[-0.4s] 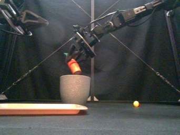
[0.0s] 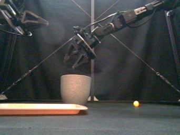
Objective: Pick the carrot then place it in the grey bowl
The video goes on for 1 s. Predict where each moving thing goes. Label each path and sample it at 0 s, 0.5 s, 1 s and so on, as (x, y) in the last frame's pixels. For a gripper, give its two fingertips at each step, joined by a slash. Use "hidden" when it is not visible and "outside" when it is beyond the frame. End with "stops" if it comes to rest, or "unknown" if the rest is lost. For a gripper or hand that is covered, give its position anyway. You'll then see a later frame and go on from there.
right gripper: (64, 62)/(73, 68) (85, 26)/(89, 38) (129, 10)/(123, 25)

